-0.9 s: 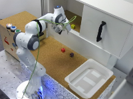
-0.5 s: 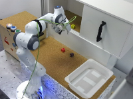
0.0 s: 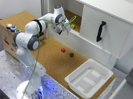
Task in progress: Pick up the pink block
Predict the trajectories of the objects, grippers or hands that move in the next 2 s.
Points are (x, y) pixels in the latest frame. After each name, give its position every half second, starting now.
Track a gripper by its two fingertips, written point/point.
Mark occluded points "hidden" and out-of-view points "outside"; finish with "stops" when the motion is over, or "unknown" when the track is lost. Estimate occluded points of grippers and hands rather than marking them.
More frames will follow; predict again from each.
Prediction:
gripper: (68, 32)/(64, 28) (62, 39)/(59, 36) (62, 46)/(58, 42) (64, 49)/(59, 46) (65, 49)/(60, 46)

